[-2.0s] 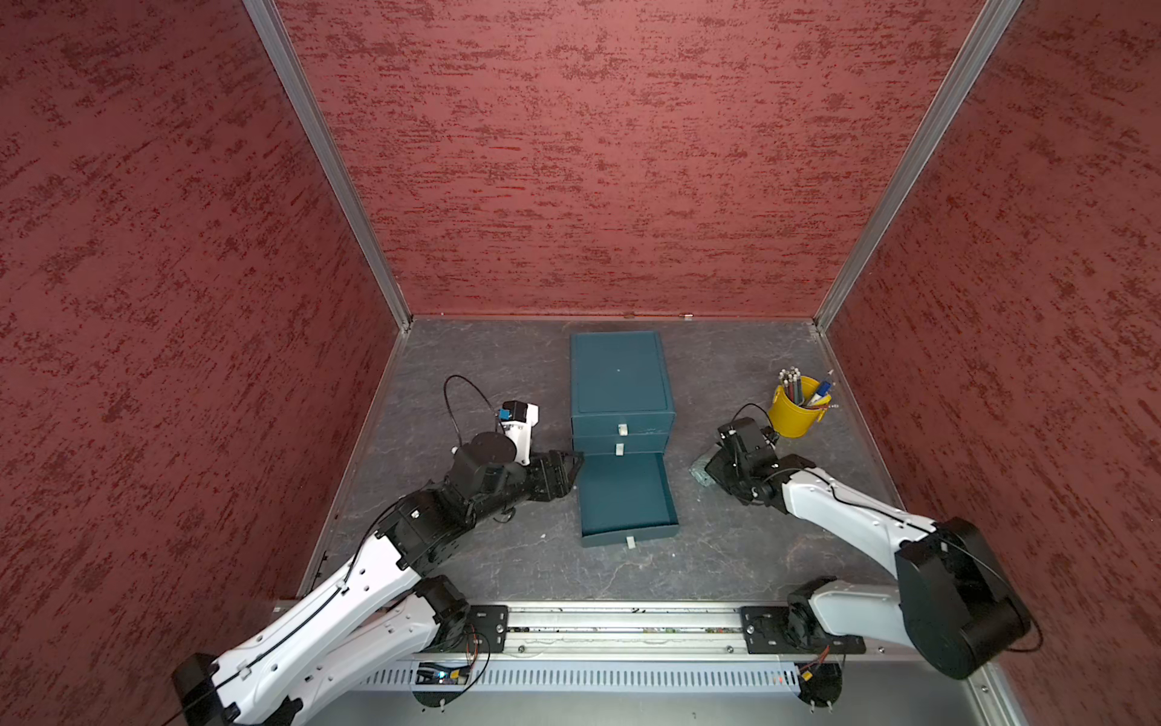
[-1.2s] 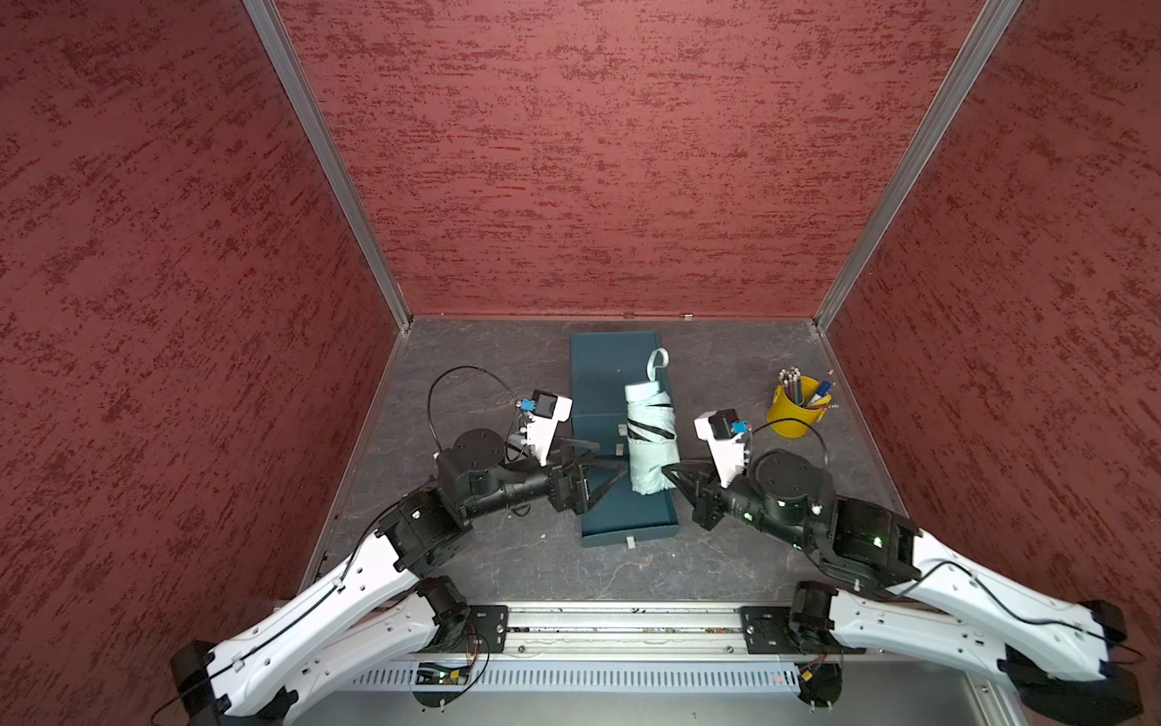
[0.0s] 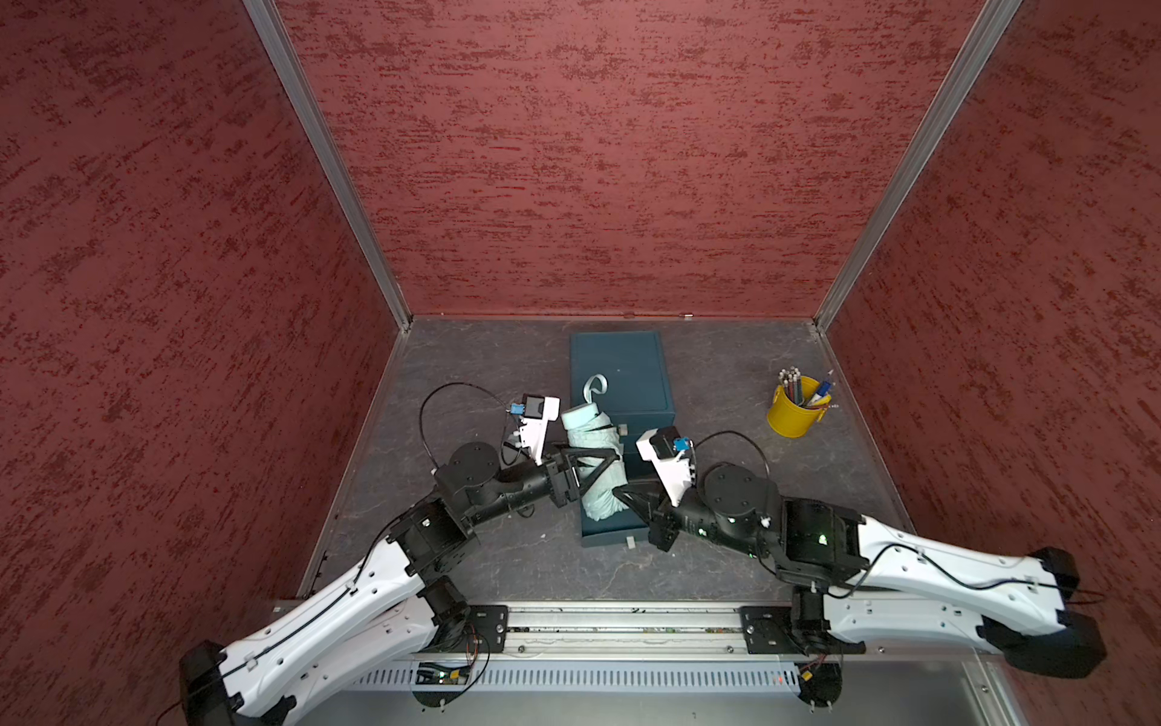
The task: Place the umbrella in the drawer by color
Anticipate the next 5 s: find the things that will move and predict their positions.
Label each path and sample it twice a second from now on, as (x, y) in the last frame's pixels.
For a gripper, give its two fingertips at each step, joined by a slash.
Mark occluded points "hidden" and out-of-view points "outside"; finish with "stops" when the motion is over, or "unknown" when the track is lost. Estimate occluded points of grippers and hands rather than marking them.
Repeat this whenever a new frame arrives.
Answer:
mint green folded umbrella: (597, 463) (598, 461) (596, 461) (593, 461) (626, 492) (628, 519) (612, 504) (599, 496) stops
robot's left gripper: (604, 448)/(615, 454) (609, 447)/(613, 448) (604, 443)/(605, 445) (600, 442)/(604, 443) (544, 400)/(578, 393) (557, 414)/(592, 411) (559, 410)/(592, 409) (560, 410)/(592, 408) (559, 412)/(592, 410) (552, 422)/(586, 420) (550, 429)/(583, 426)
robot's right gripper: (614, 490)/(616, 487) (612, 477)/(635, 460) (608, 480)/(618, 475) (613, 485)/(614, 484) (644, 514)/(647, 513) (640, 535)/(644, 535) (617, 517)/(621, 518) (604, 506)/(608, 508) (595, 495)/(609, 503) (602, 497)/(622, 505) (612, 520)/(618, 520)

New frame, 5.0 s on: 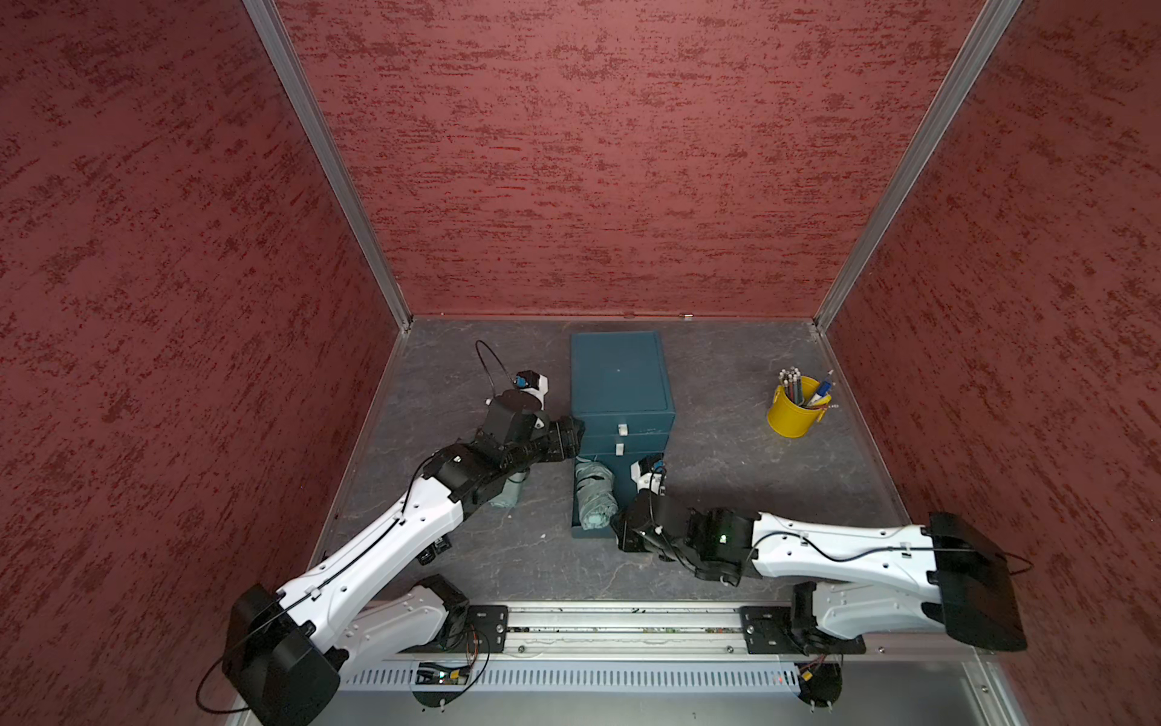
mint green folded umbrella: (510, 472) (510, 472) (510, 472) (510, 472) (510, 468) (513, 467) (513, 465) (515, 462) (542, 443) (570, 444) (582, 441)
robot's left gripper: (550, 429)/(583, 426) (549, 435)/(582, 432) (514, 446)/(551, 434) (476, 501)/(508, 475) (508, 502)/(537, 484) (490, 477)/(511, 457) (501, 472)/(510, 463) (501, 465)/(503, 463) (530, 446)/(531, 446) (555, 451)/(557, 450) (575, 448)/(576, 448)
robot's right gripper: (611, 520)/(617, 520) (597, 513)/(608, 512) (602, 507)/(620, 506) (603, 511)/(620, 507) (601, 512)/(618, 507) (601, 512)/(617, 507) (601, 512)/(618, 507) (581, 508)/(606, 499) (555, 502)/(581, 494) (559, 479)/(579, 472) (575, 469)/(595, 463)

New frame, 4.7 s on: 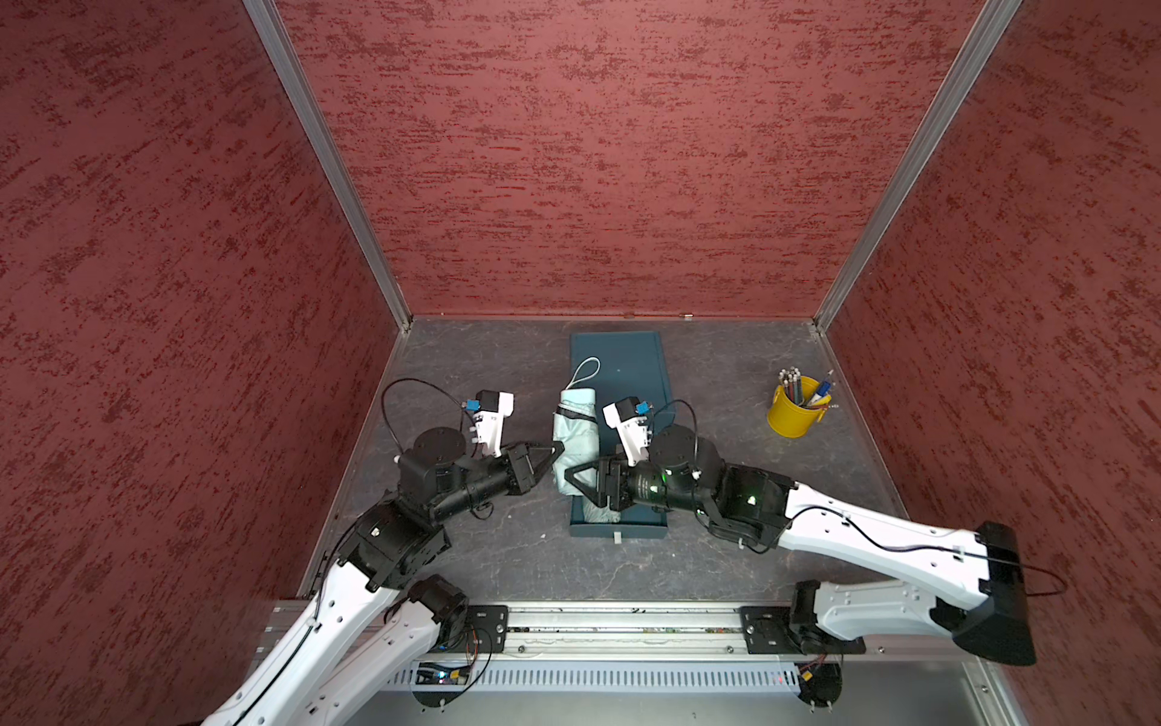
mint green folded umbrella: (577, 441) (585, 440) (594, 440) (599, 438) (624, 467) (640, 497) (639, 515) (633, 505) (632, 493) stops
robot's left gripper: (562, 447)/(563, 447) (578, 449)/(578, 449) (580, 445)/(581, 444) (583, 443)/(583, 443) (563, 441)/(585, 438) (551, 414)/(584, 408) stops
robot's right gripper: (567, 472)/(584, 467) (585, 471)/(599, 466) (598, 474)/(615, 468) (605, 468)/(613, 465) (631, 484)/(635, 483) (668, 547)/(672, 548) (648, 530)/(653, 533) (638, 516)/(642, 520) (640, 497)/(644, 501) (632, 474)/(655, 489) (642, 535)/(643, 535)

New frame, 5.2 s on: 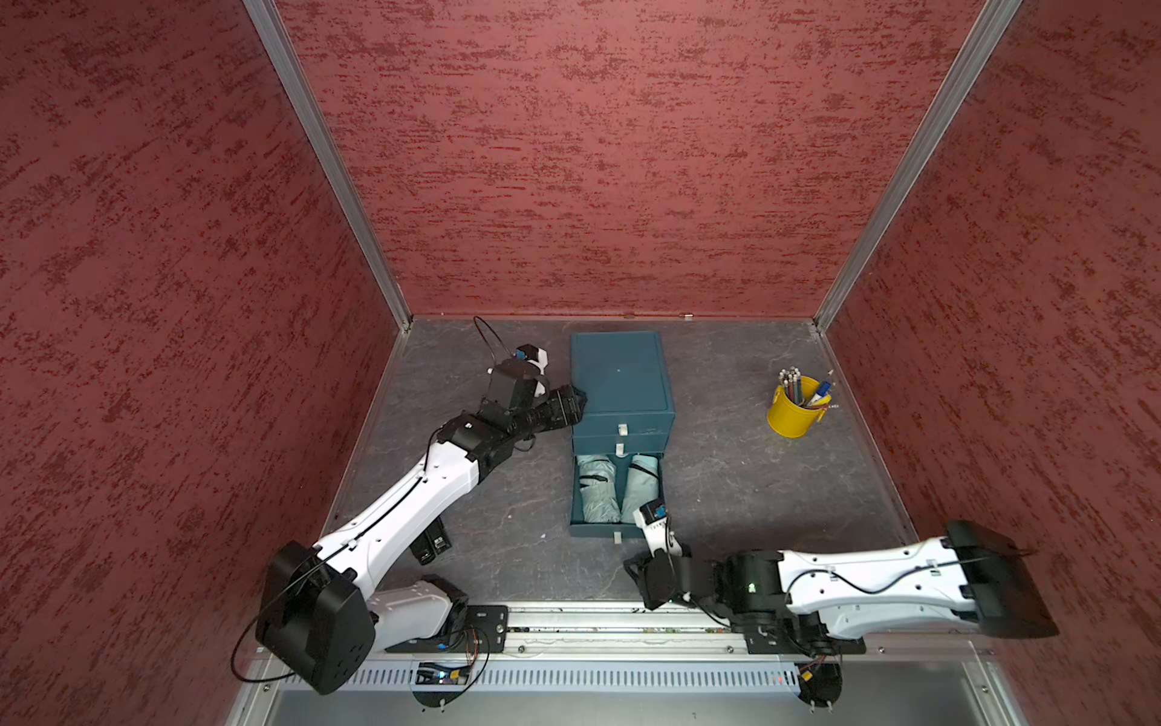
mint green folded umbrella: (597, 488) (597, 488) (597, 488) (599, 481) (600, 462) (600, 448) hidden hidden hidden hidden hidden
mint green folded umbrella: (640, 490) (640, 490) (641, 489) (642, 481) (640, 462) (640, 448) hidden hidden hidden hidden hidden
teal drawer: (619, 492) (619, 492) (619, 491) (620, 483) (620, 463) (618, 442) stops
robot's left gripper: (554, 403)/(585, 396) (561, 395)/(587, 390) (562, 393)/(587, 389) (567, 391)/(591, 389) (567, 393)/(590, 391) (565, 396)/(589, 395) (562, 399)/(586, 399) (545, 404)/(580, 402) (457, 370)/(511, 361) (417, 413)/(463, 397) (420, 416)/(463, 400)
robot's right gripper: (626, 565)/(635, 560) (604, 559)/(632, 550) (604, 546)/(629, 537) (610, 533)/(634, 524) (603, 509)/(626, 499) (597, 481)/(621, 471) (589, 471)/(616, 460) (624, 468)/(664, 453) (713, 445)/(769, 439) (779, 429)/(831, 448) (777, 424)/(824, 440)

